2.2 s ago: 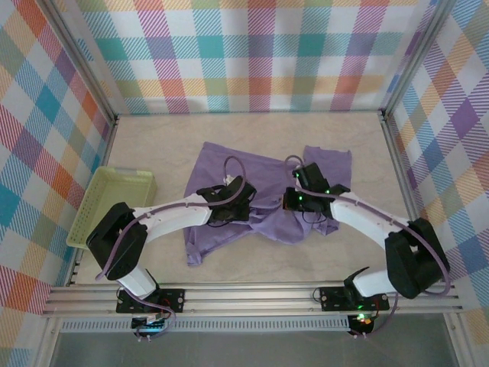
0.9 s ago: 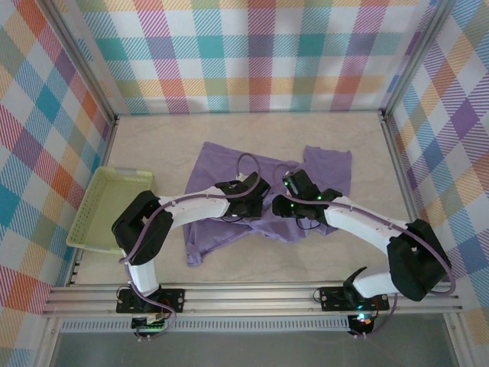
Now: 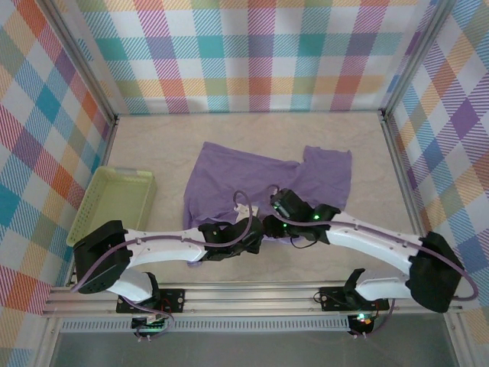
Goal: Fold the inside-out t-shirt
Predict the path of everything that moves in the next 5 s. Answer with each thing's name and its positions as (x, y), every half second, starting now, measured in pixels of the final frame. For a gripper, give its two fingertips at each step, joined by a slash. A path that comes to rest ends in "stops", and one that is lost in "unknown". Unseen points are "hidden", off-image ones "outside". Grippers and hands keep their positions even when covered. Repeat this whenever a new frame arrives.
robot's right gripper: (267, 226)/(275, 225) (263, 220)/(269, 220) (265, 221)/(270, 221) (266, 224)/(272, 224) (264, 224)/(269, 224) (264, 221)/(268, 221) (274, 215)/(274, 215) (296, 219)/(296, 219) (278, 205)/(279, 205) (275, 214)/(281, 215) (271, 217)/(278, 218)

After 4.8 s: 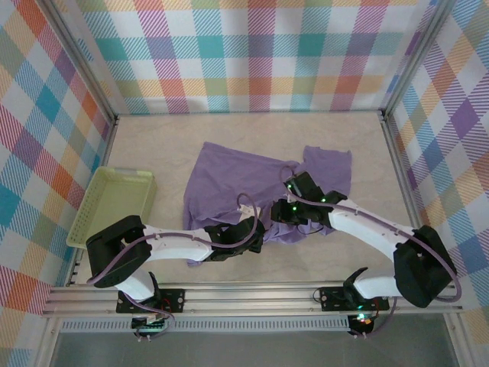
robot's left gripper: (257, 232)/(259, 233) (249, 231)/(257, 233) (244, 224)/(254, 226) (248, 222)/(260, 225) (256, 221)/(263, 222) (255, 220)/(256, 221) (253, 221)/(256, 221) (251, 220)/(256, 221) (246, 219)/(252, 220) (229, 215)/(237, 216) (216, 191)/(221, 190)
robot's right gripper: (273, 215)/(279, 216) (264, 213)/(270, 214) (257, 211)/(262, 211) (269, 215)/(274, 215) (275, 216)/(281, 216) (267, 221)/(273, 221) (263, 222)/(269, 222) (262, 218)/(268, 219) (263, 219)/(266, 219) (271, 216)/(273, 216) (300, 226)/(302, 226)

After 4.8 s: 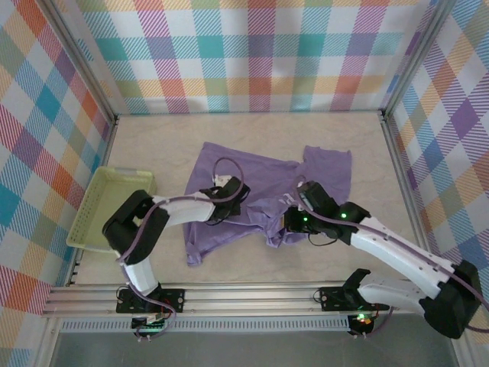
purple t-shirt: (264, 196) (252, 189) (251, 189) (251, 189) (253, 188) (255, 189) (258, 190) (258, 190) (260, 190) (267, 187) (274, 184)
robot's left gripper: (222, 204)/(229, 203) (201, 185)/(205, 183) (200, 184)/(205, 183) (203, 184)/(208, 183) (204, 187)/(212, 185) (168, 216)/(183, 210) (173, 246)/(188, 242) (181, 251)/(197, 248) (176, 250)/(184, 248) (177, 240)/(178, 240) (171, 163)/(172, 163)
robot's right gripper: (286, 221)/(288, 221) (316, 238)/(319, 239) (306, 242)/(313, 243) (297, 238)/(306, 240) (304, 236)/(305, 237) (323, 219)/(324, 219) (334, 214)/(335, 214) (335, 212)/(335, 212) (352, 211)/(352, 211) (361, 204)/(362, 205) (388, 159)/(388, 159)

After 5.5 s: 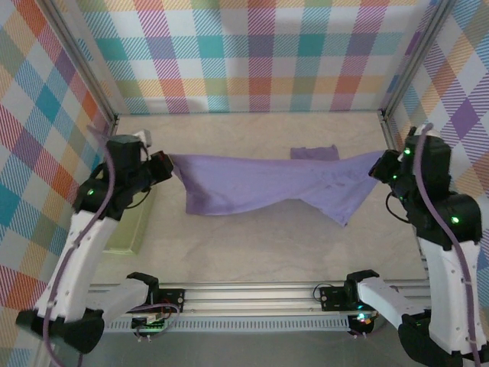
purple t-shirt: (281, 181) (274, 182) (272, 205) (266, 216) (266, 216) (266, 210) (269, 185) (269, 184) (268, 185) (268, 188) (270, 192)
robot's left gripper: (167, 161)/(167, 161) (130, 144)/(130, 144) (169, 125)/(170, 124) (187, 130)/(201, 126) (193, 166)/(207, 162) (199, 172)/(211, 168) (201, 144)/(214, 139) (178, 171)/(197, 164) (197, 197)/(214, 192) (190, 223)/(207, 218) (189, 145)/(206, 137)
robot's right gripper: (389, 155)/(390, 156) (448, 143)/(449, 144) (371, 96)/(372, 97) (319, 111)/(334, 114) (315, 156)/(331, 161) (309, 173)/(322, 179) (312, 142)/(322, 148) (326, 160)/(341, 167) (314, 190)/(327, 196) (311, 215)/(325, 221) (302, 167)/(318, 174)

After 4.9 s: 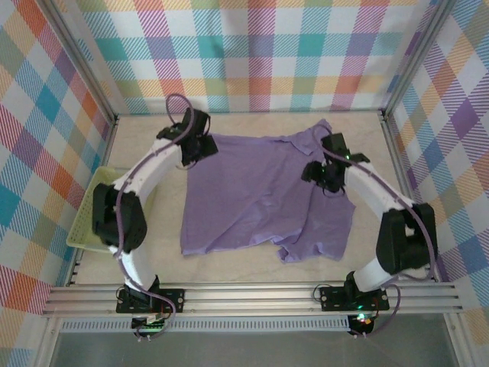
purple t-shirt: (270, 192) (270, 193) (270, 194) (272, 197) (274, 199) (271, 209) (269, 218) stops
robot's left gripper: (191, 157)/(209, 150) (188, 139)/(204, 132) (187, 143)/(199, 137) (195, 138)/(199, 135) (195, 147)/(195, 147) (172, 170)/(172, 170) (172, 176)/(173, 176) (171, 174)/(172, 174) (169, 172)/(170, 172) stops
robot's right gripper: (307, 178)/(323, 185) (295, 178)/(310, 183) (302, 185)/(317, 190) (303, 185)/(317, 190) (306, 190)/(320, 195) (297, 198)/(312, 202) (321, 145)/(330, 149) (318, 142)/(326, 145) (318, 145)/(323, 147) (322, 148)/(322, 148) (333, 135)/(334, 136)

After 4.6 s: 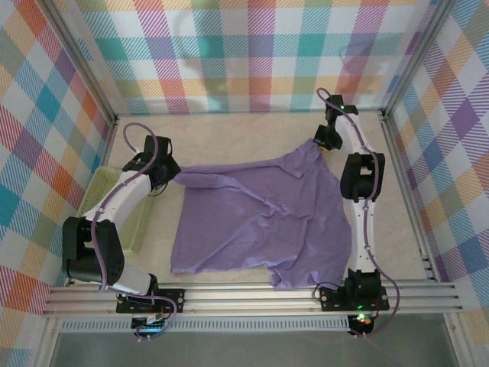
purple t-shirt: (269, 218) (269, 218) (269, 219) (269, 218) (270, 217) (270, 217) (270, 217) (270, 217) (269, 214) (264, 200) (262, 166)
robot's left gripper: (167, 171)/(168, 171) (169, 172)/(169, 171) (174, 173)/(174, 173) (186, 174)/(187, 174) (202, 170)/(203, 170) (205, 173)/(205, 173) (203, 173)/(204, 173) (203, 173)/(203, 172) (193, 168)/(194, 167) (160, 140)/(160, 140) (117, 116)/(118, 116)
robot's right gripper: (323, 147)/(323, 147) (336, 137)/(337, 137) (338, 174)/(338, 174) (342, 164)/(342, 164) (345, 150)/(346, 150) (344, 161)/(349, 164) (339, 160)/(348, 165) (337, 157)/(343, 160) (342, 150)/(343, 150) (370, 101)/(371, 101) (441, 66)/(442, 67)

